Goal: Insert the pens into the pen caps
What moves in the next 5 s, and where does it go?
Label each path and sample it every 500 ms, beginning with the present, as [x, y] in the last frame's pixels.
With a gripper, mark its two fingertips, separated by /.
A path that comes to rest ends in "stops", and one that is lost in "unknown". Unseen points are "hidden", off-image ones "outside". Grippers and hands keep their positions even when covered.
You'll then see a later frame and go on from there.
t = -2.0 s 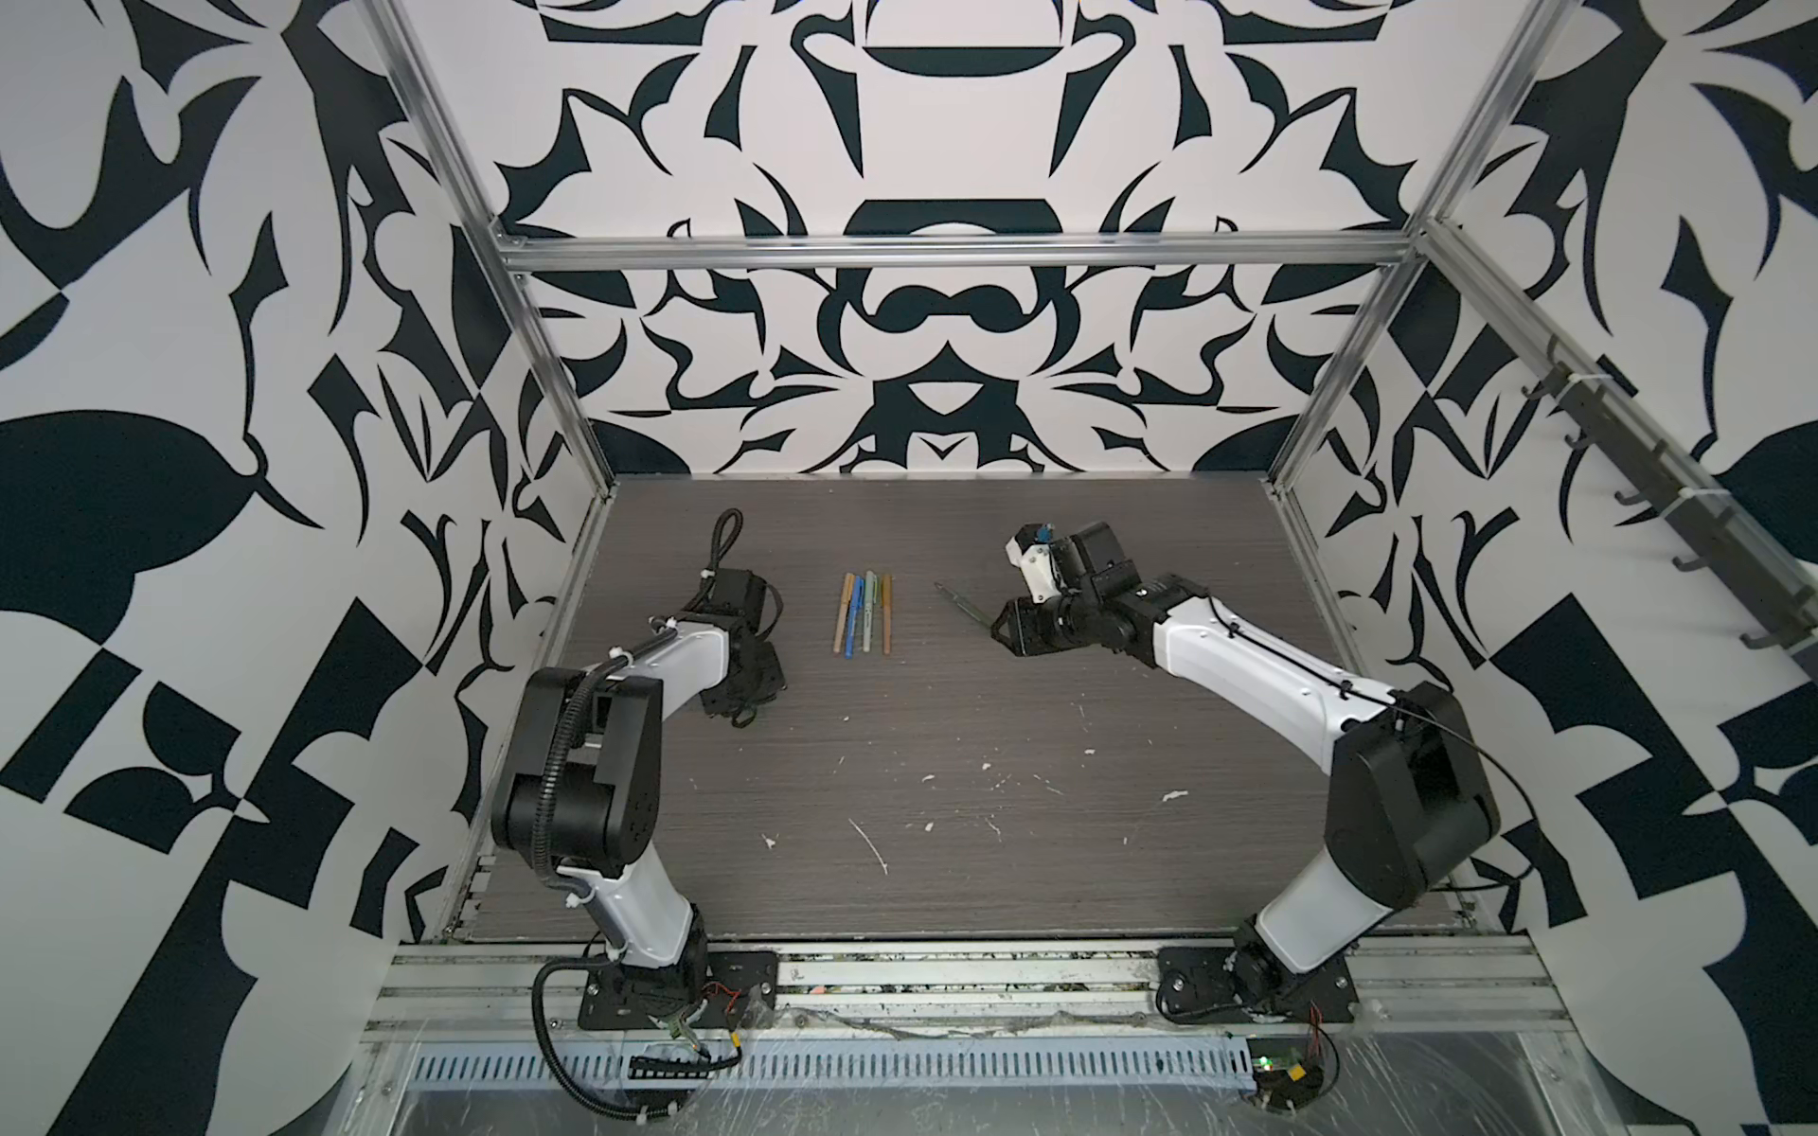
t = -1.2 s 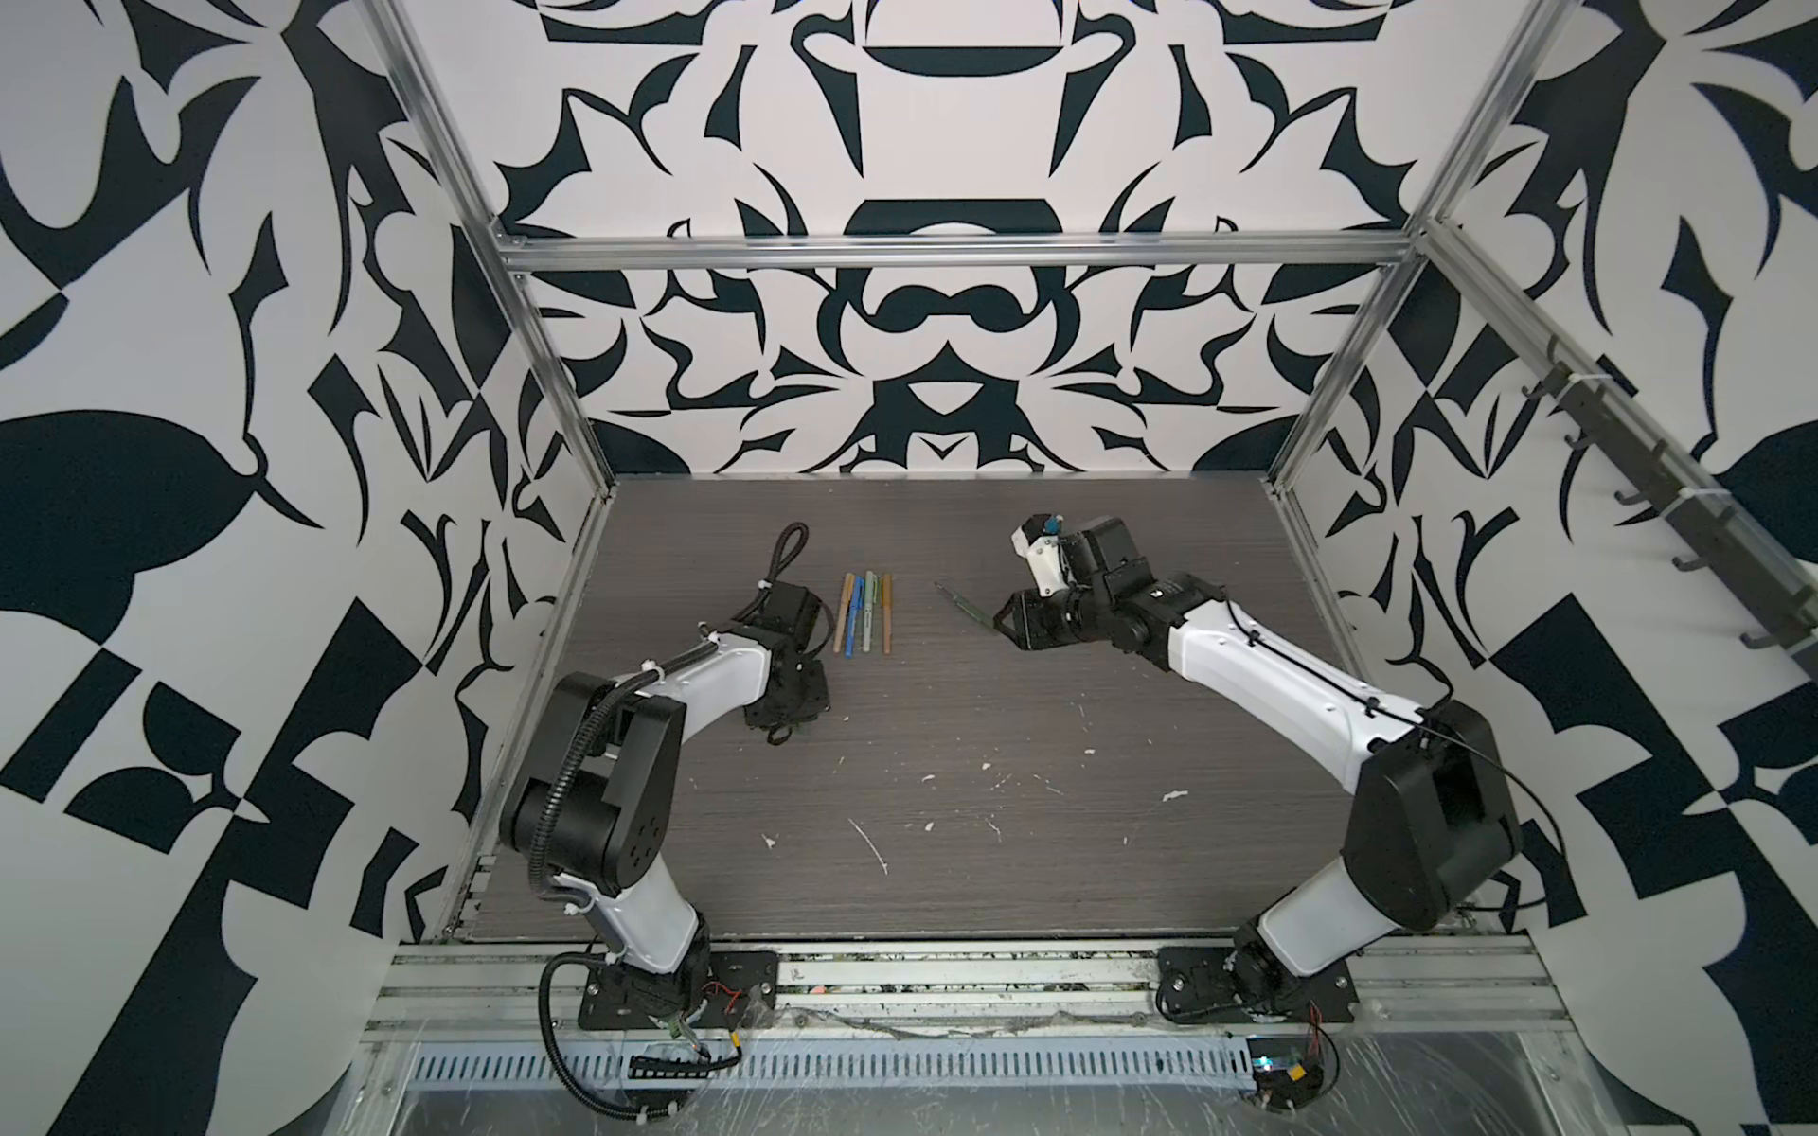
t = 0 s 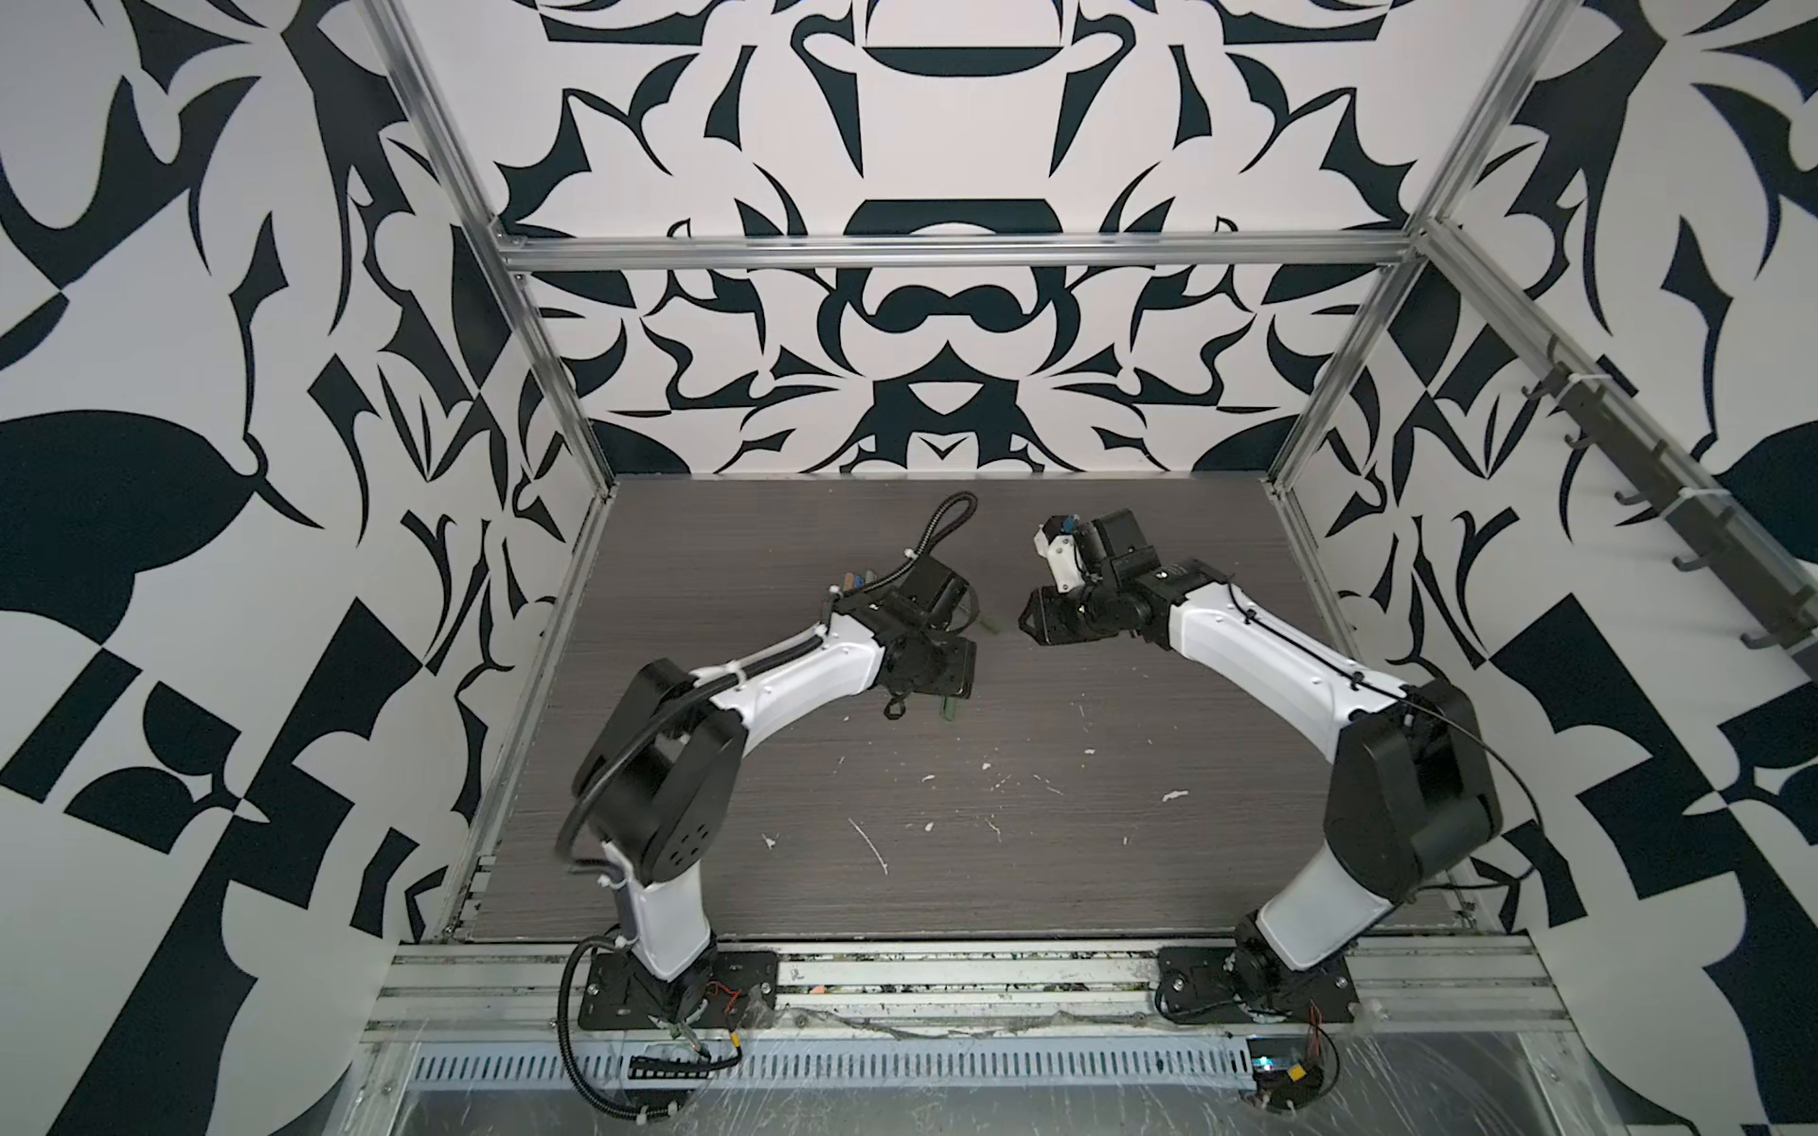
green pen body: [966, 608] [966, 608] [966, 607] [969, 605] [972, 604] [970, 598] [959, 596] [951, 598] [923, 608] [896, 639] [888, 674]
robot's left gripper: [928, 673]/[971, 677] [860, 676]/[912, 685] [850, 679]/[903, 687] [848, 676]/[902, 684] [884, 675]/[928, 685] [925, 655]/[946, 658] [949, 636]/[960, 637] [958, 631]/[961, 632] [944, 638]/[947, 638] [915, 683]/[920, 686] [891, 714]/[897, 717]
robot's right gripper: [1019, 623]/[1041, 621] [975, 606]/[996, 596] [948, 605]/[964, 595] [957, 601]/[962, 599] [964, 595]/[969, 594] [971, 591]/[974, 593] [954, 585]/[957, 586] [946, 593]/[950, 594] [948, 604]/[959, 606] [978, 664]/[999, 664] [938, 715]/[967, 707]

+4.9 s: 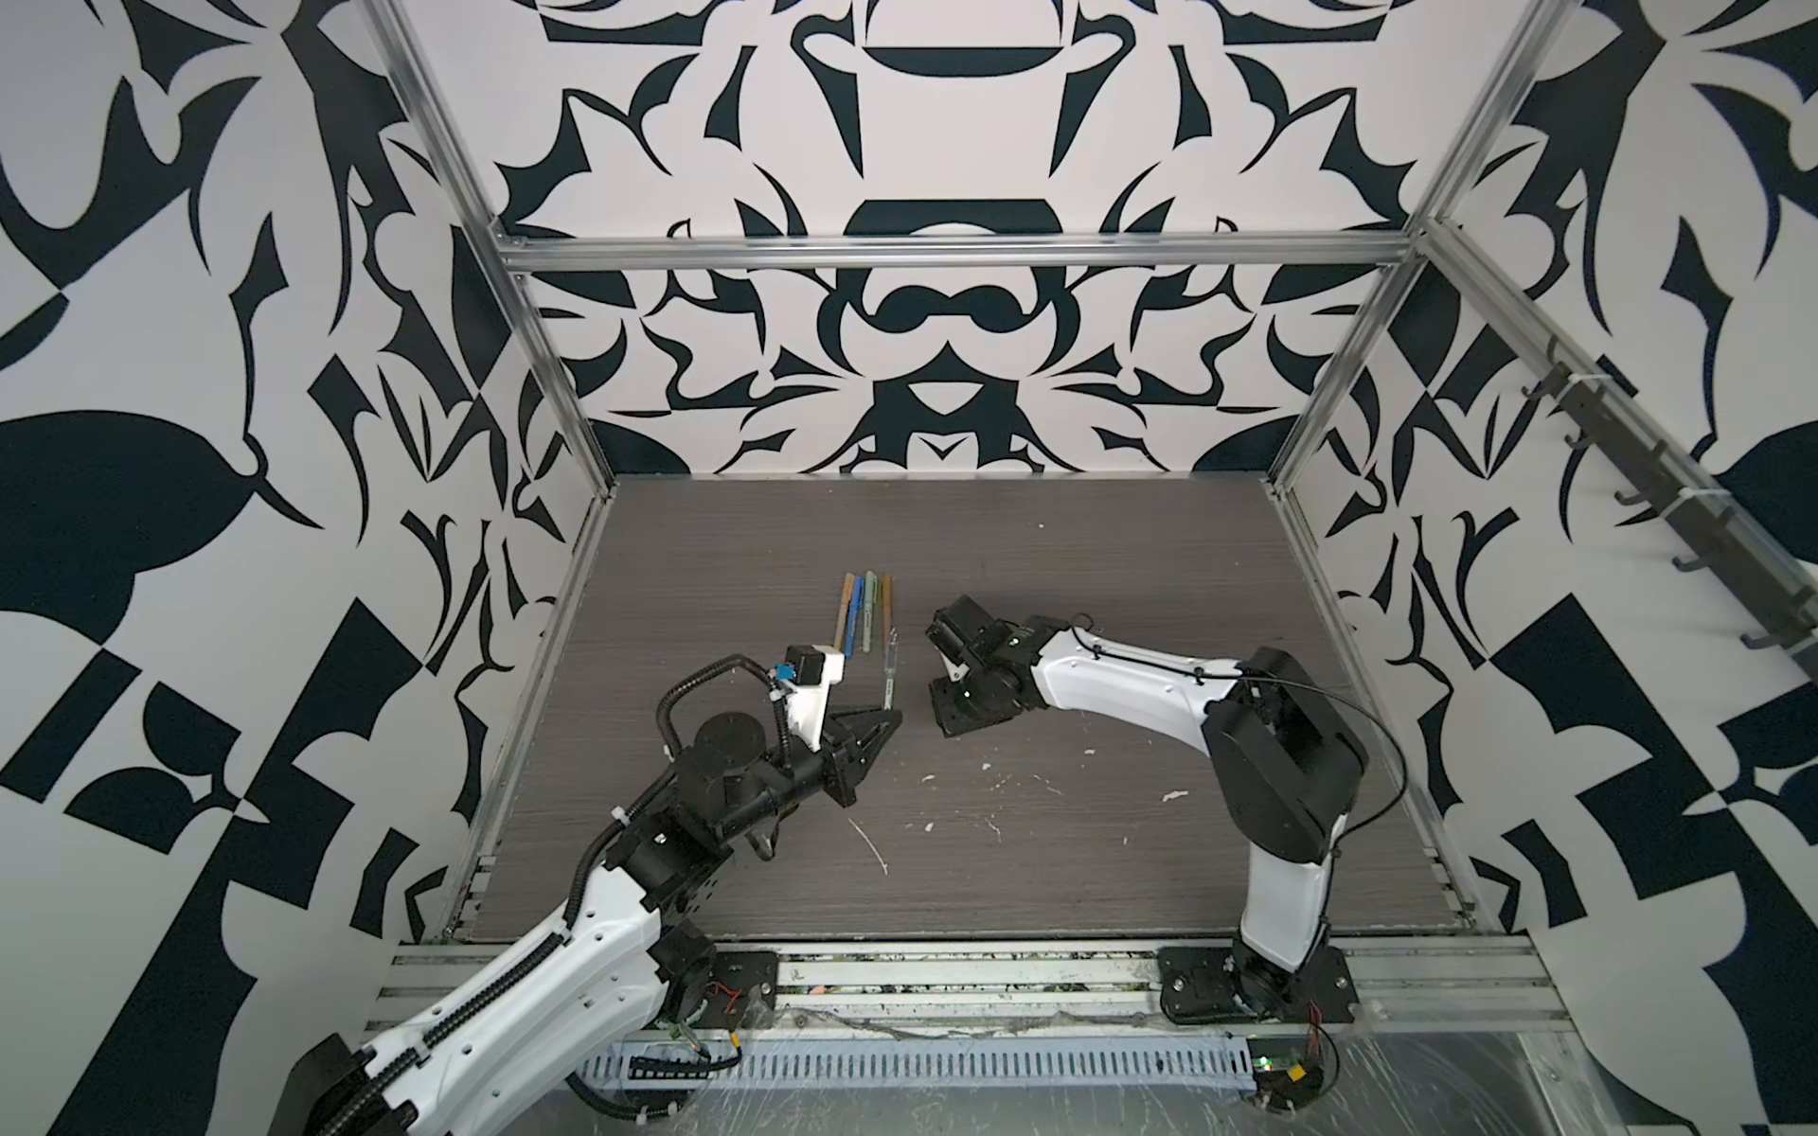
green pen body: [889, 673] [883, 679] [893, 672] [902, 670] [901, 670] [898, 668] [899, 667] [900, 667] [900, 667] [919, 670] [969, 695]
green pen cap: hidden hidden [974, 684] [965, 666] [954, 657] [952, 656] [952, 656] [953, 658] [954, 661] [1011, 671] [1064, 664]
robot's left gripper: [894, 713]/[900, 716] [888, 719]/[893, 722] [897, 715]/[902, 718] [905, 712]/[910, 715] [904, 712]/[910, 715] [902, 709]/[907, 712] [902, 709]/[907, 712] [903, 710]/[909, 714] [903, 710]/[909, 713] [914, 707]/[920, 710] [964, 738]/[969, 742]
robot's right gripper: [940, 717]/[969, 709] [945, 714]/[974, 706] [977, 693]/[1003, 687] [976, 661]/[999, 656] [959, 643]/[980, 640] [955, 639]/[967, 640] [949, 643]/[961, 645] [942, 650]/[952, 652] [944, 651]/[950, 652] [1001, 654]/[1007, 654] [1061, 656]/[1068, 656]

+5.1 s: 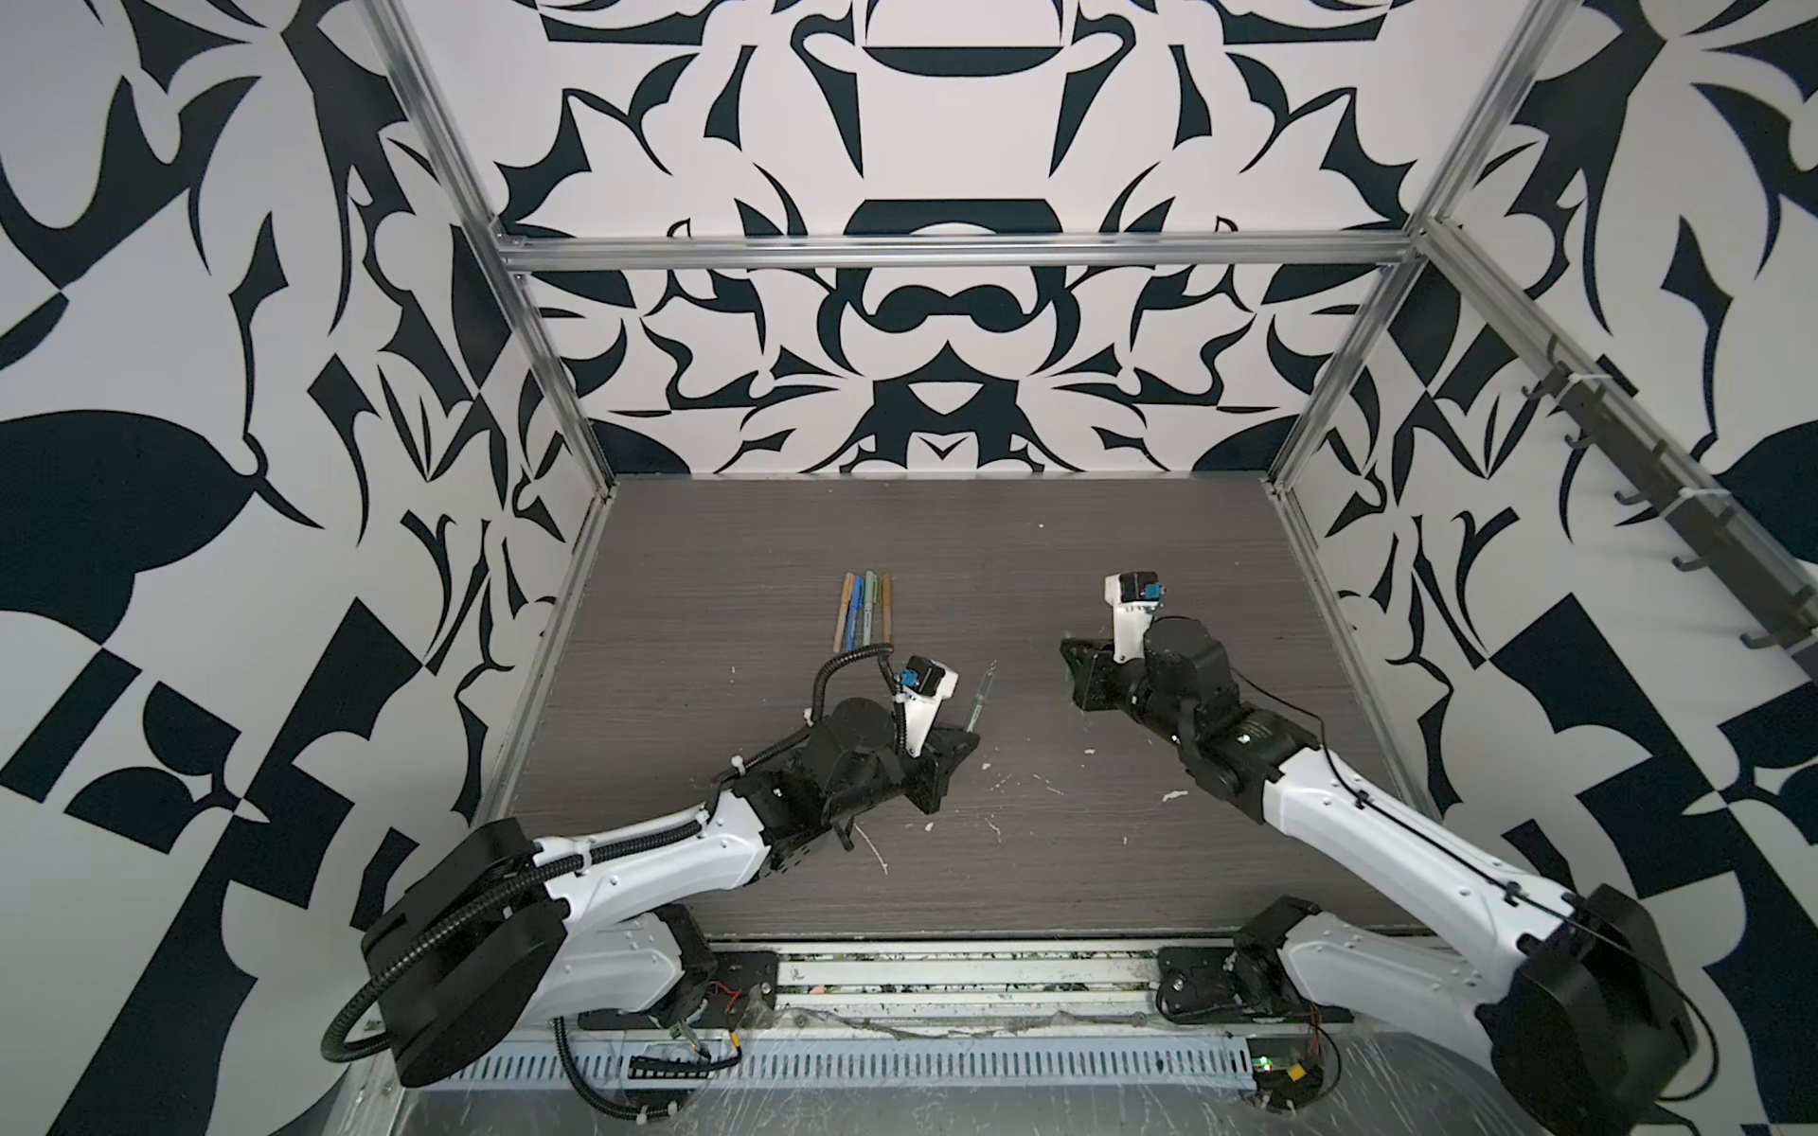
green pen body: [980, 701] [991, 695] [998, 698] [1001, 696] [1003, 694] [1003, 689] [1001, 675] stops
green pen cap: [1074, 662] [1067, 627] [1046, 621] [1029, 635] [1023, 637] [1016, 645] [1011, 638] stops
robot's left gripper: [970, 734]/[976, 739] [980, 731]/[986, 735] [987, 731]/[993, 736] [991, 730]/[997, 735] [993, 731]/[999, 736] [994, 727]/[1000, 731] [995, 709]/[1001, 713] [993, 676]/[999, 681] [986, 698]/[992, 703] stops
robot's right gripper: [1064, 645]/[1070, 645] [1068, 612]/[1074, 611] [1043, 609]/[1046, 608] [1034, 620]/[1037, 619] [1030, 619]/[1033, 619] [1016, 635]/[1019, 634] [1009, 639]/[1012, 637] [1002, 674]/[1014, 666] [1015, 617]/[1029, 608] [992, 613]/[999, 609] [992, 614]/[997, 611]

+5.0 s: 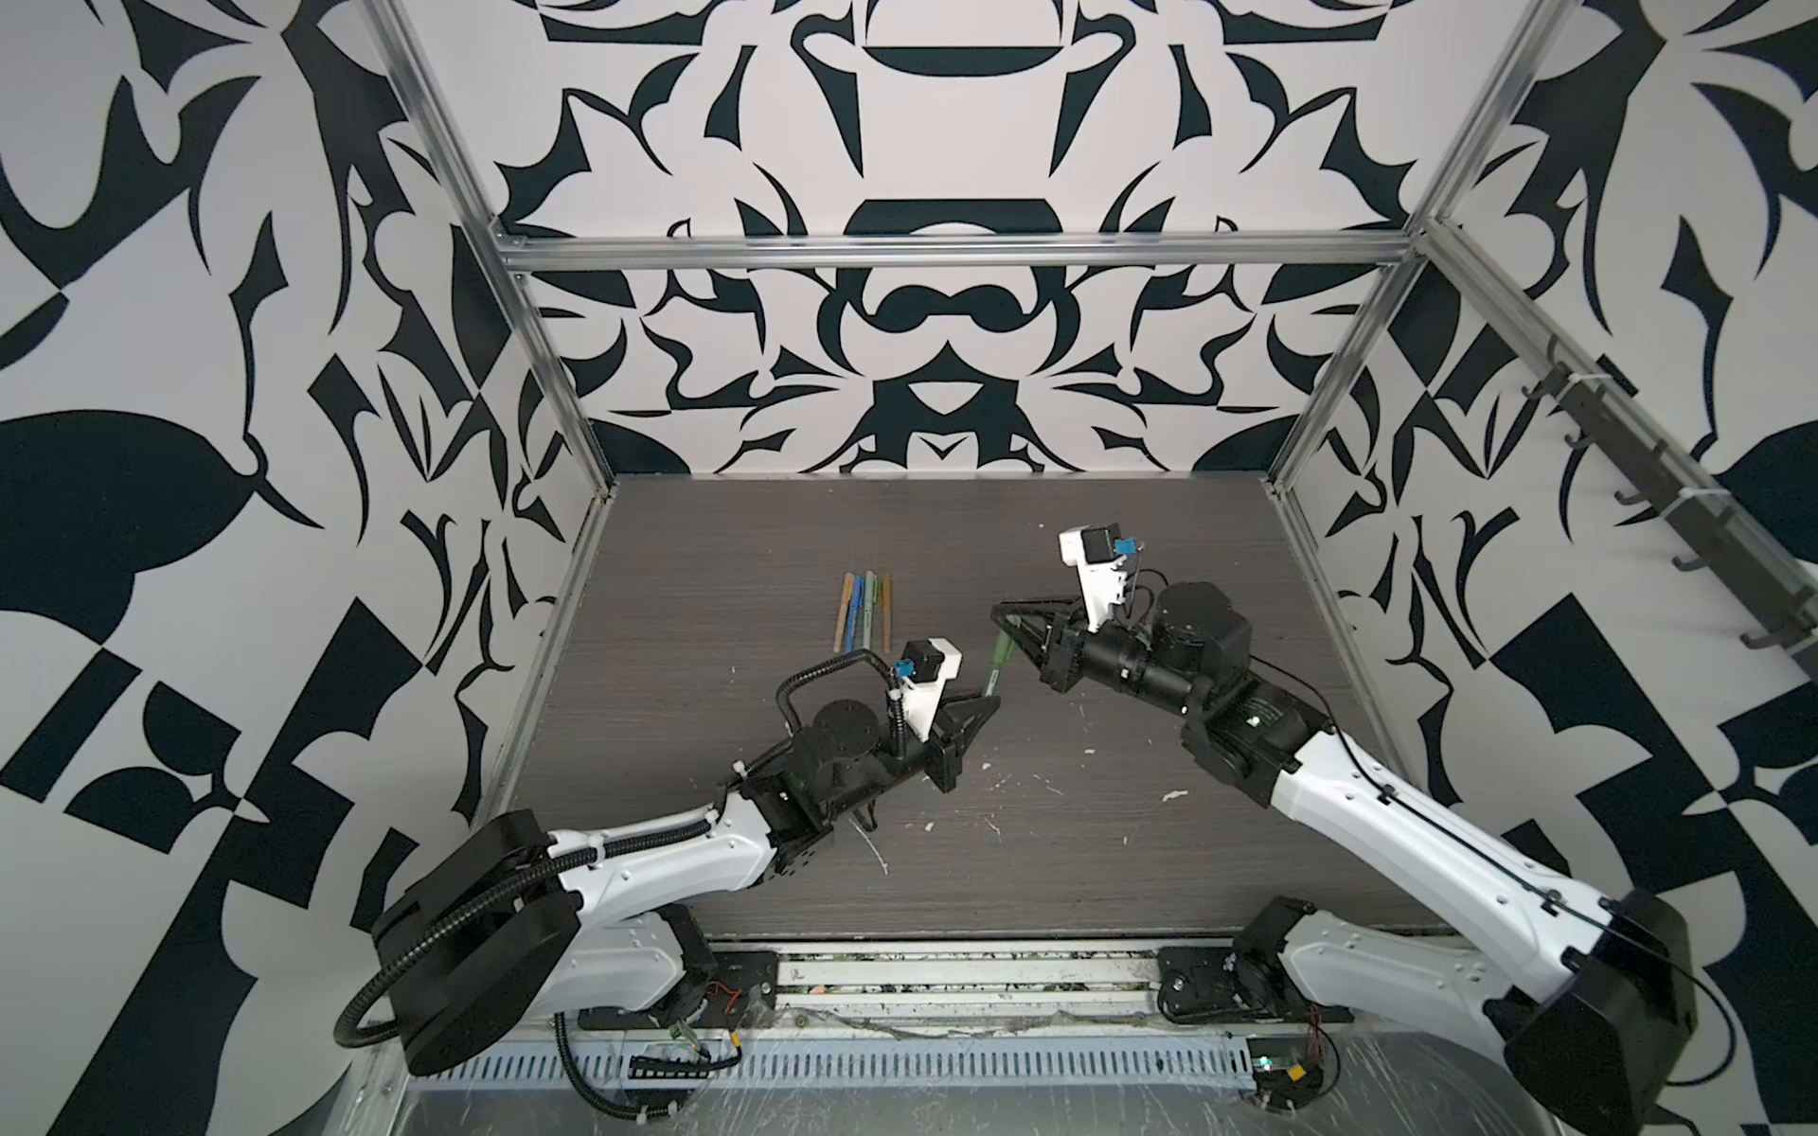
green pen body: [994, 667] [1004, 655] [1010, 654] [1011, 659] [1000, 673] [980, 693] [943, 662] [941, 663] [945, 662] [954, 639] hidden
green pen cap: [1003, 639] [1012, 628] [1017, 633] [1019, 640] [1009, 652] [991, 670] [949, 633] [946, 634] [951, 633] [960, 611] hidden
robot's left gripper: [991, 692]/[996, 697] [1000, 675]/[1005, 680] [1007, 672]/[1012, 677] [1007, 677]/[1012, 682] [1001, 681]/[1006, 686] [972, 715]/[977, 720] [941, 693]/[946, 698] [939, 697]/[944, 702] [941, 700]/[947, 705] [959, 659]/[966, 660] [940, 643]/[946, 642]
robot's right gripper: [992, 614]/[997, 611] [1005, 605]/[1009, 602] [1010, 611]/[1014, 608] [1010, 624]/[1015, 622] [1007, 627]/[1012, 624] [984, 645]/[989, 643] [997, 671]/[1012, 662] [999, 668]/[1013, 660] [1004, 664]/[1017, 655] [1030, 666]/[1045, 658] [1064, 686]/[1081, 680]

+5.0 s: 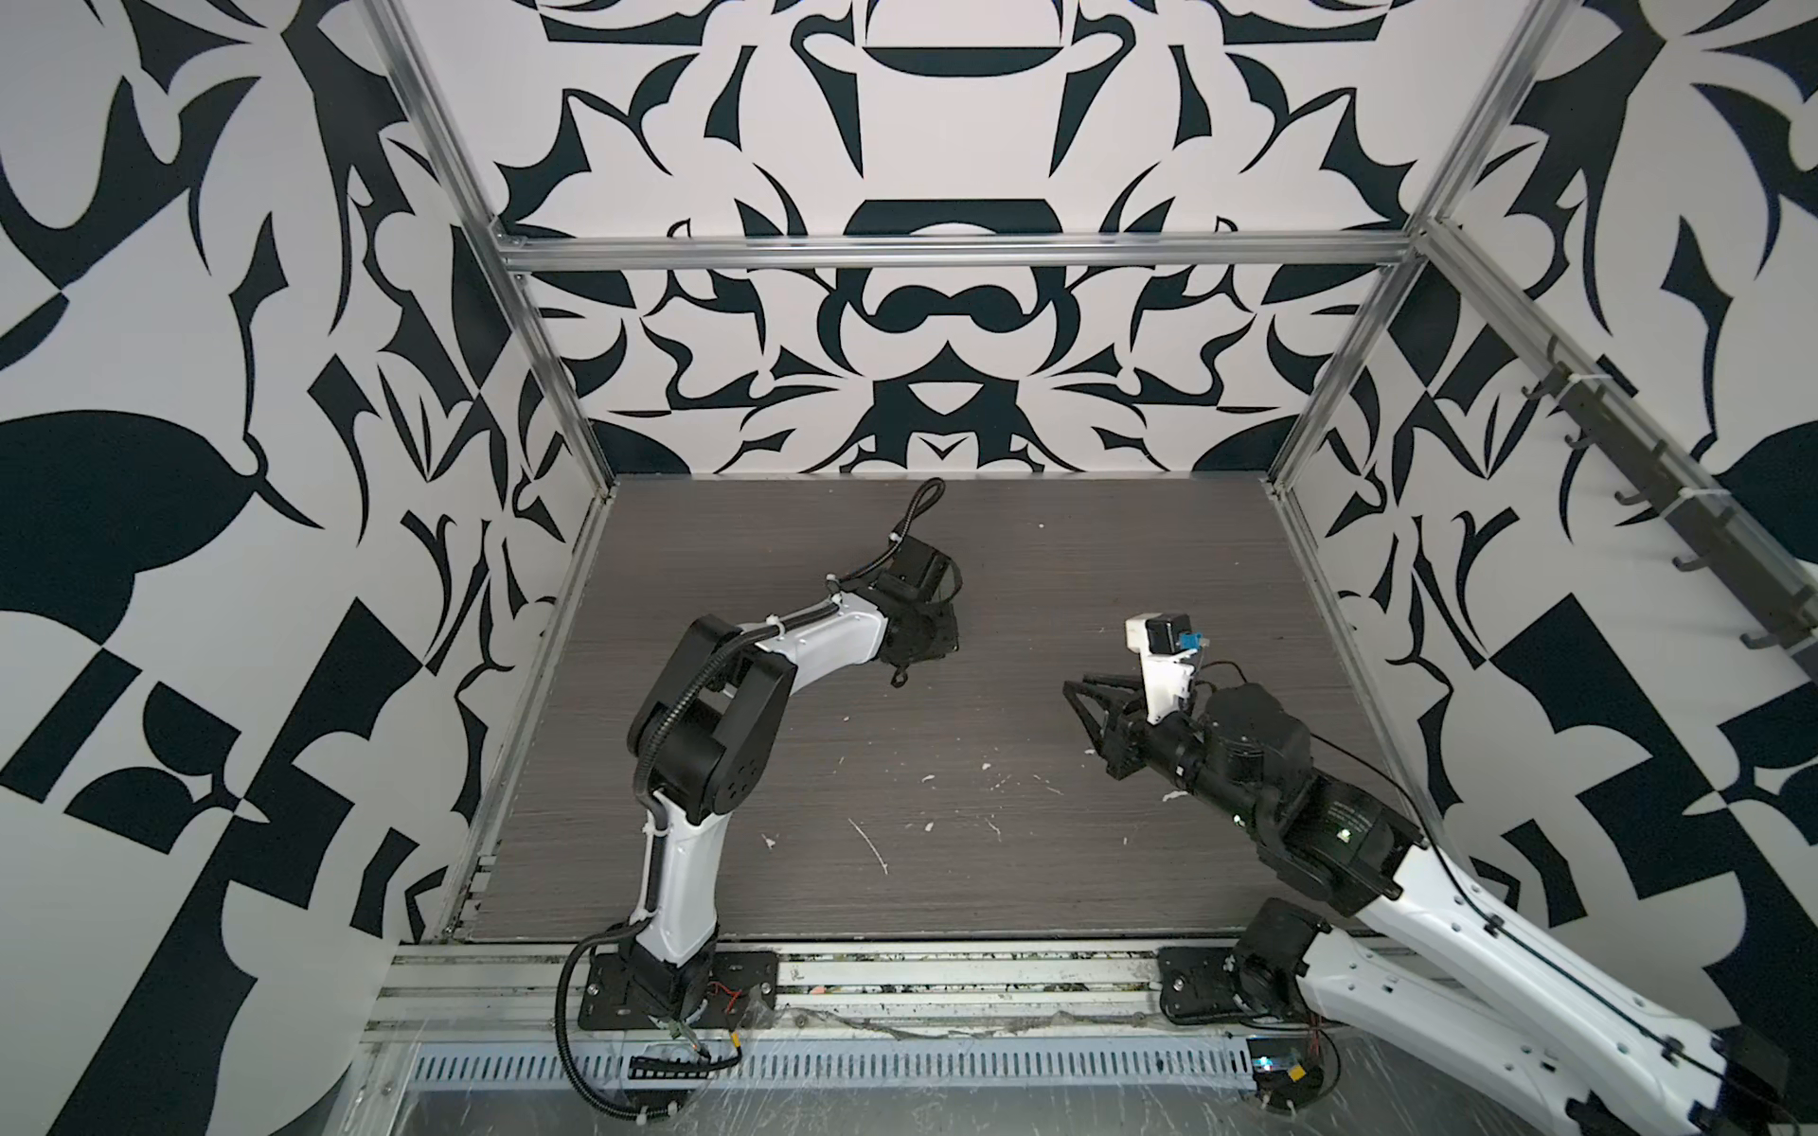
robot's left gripper: [940, 643]/[946, 641] [931, 646]/[942, 645] [920, 641]/[939, 639] [859, 586]/[929, 589] [810, 656]/[882, 660] [783, 669]/[855, 688] [716, 651]/[789, 661] [687, 657]/[757, 657] [684, 641]/[755, 637] stops
robot's right gripper: [1064, 686]/[1081, 680] [1072, 697]/[1090, 690] [1082, 699]/[1100, 693] [1065, 688]/[1107, 675] [1053, 671]/[1127, 657] [1067, 686]/[1141, 666] [1063, 695]/[1134, 668] [1057, 701]/[1125, 670] [1104, 666]/[1176, 649] [1122, 686]/[1191, 671] [1154, 642]/[1225, 643]

